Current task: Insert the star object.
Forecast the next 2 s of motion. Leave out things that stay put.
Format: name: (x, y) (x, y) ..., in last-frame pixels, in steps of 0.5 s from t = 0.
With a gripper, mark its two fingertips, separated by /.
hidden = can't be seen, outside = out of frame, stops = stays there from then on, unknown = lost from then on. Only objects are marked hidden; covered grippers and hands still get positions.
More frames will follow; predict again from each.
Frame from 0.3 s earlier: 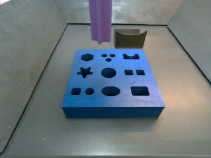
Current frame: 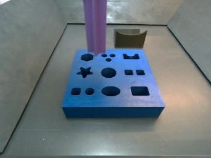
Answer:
purple star peg: (95, 22) (86, 36) (81, 49) (83, 58) (82, 62)
robot gripper: outside outside (69, 39)/(92, 37) (71, 50)/(93, 48) (72, 56)/(92, 54)

